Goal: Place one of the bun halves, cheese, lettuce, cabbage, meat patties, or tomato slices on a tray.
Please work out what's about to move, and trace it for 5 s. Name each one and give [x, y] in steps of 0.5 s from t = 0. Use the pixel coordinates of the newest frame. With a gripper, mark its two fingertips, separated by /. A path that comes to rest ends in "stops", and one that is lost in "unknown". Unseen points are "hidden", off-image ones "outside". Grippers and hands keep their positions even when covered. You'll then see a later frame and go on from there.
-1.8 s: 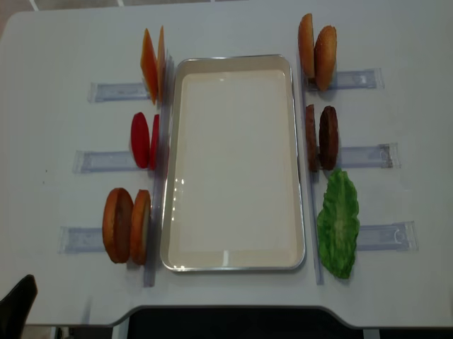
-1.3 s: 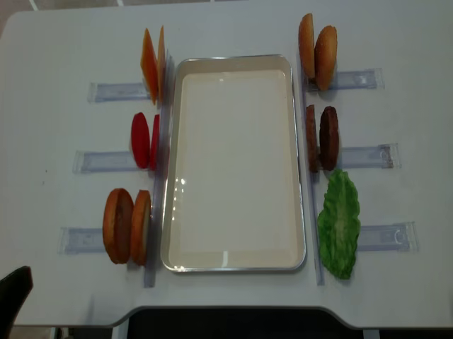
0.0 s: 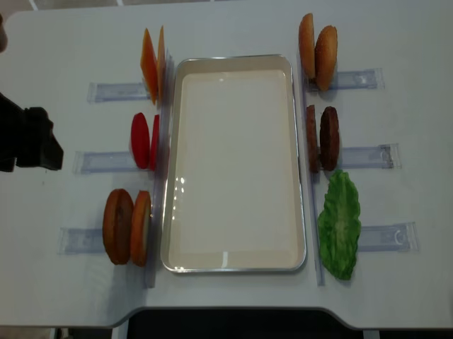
black robot gripper: [59, 169]/[11, 171] [87, 172]/[38, 177] [125, 196]/[78, 197] [150, 213]/[105, 211] [160, 220]/[117, 217] [166, 225]/[125, 221] [168, 230]/[129, 224] [161, 233]/[130, 227] [153, 232]/[133, 228] [148, 231]/[134, 228] [147, 229]/[134, 225]

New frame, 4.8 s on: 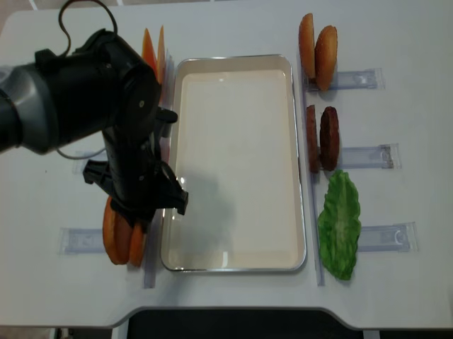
bun half with pale cut face: [139, 230] [145, 222] [150, 214] [156, 207] [193, 188] [232, 168] [234, 173] [234, 179] [233, 185] [228, 193] [226, 196]
black robot gripper: [147, 232]/[133, 227] [148, 224]/[135, 221] [149, 216]/[138, 215] [150, 209]/[140, 209] [186, 191]/[176, 193] [224, 174]/[214, 177] [227, 179]/[215, 182] [227, 184]/[215, 189] [228, 190]/[213, 196] [225, 197]/[199, 204] [211, 179]/[183, 185]

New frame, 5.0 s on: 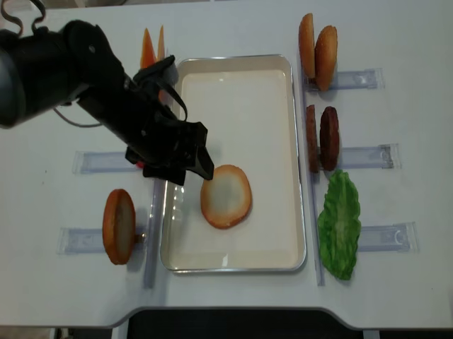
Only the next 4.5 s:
black robot gripper: [211, 179]/[183, 185] [163, 173]/[128, 173] [135, 160]/[100, 159] [98, 145]/[61, 144] [68, 136]/[30, 136] [38, 131]/[11, 131] [9, 171]/[0, 172] [8, 242]/[4, 244] [17, 259]/[13, 259] [26, 275]/[22, 275]

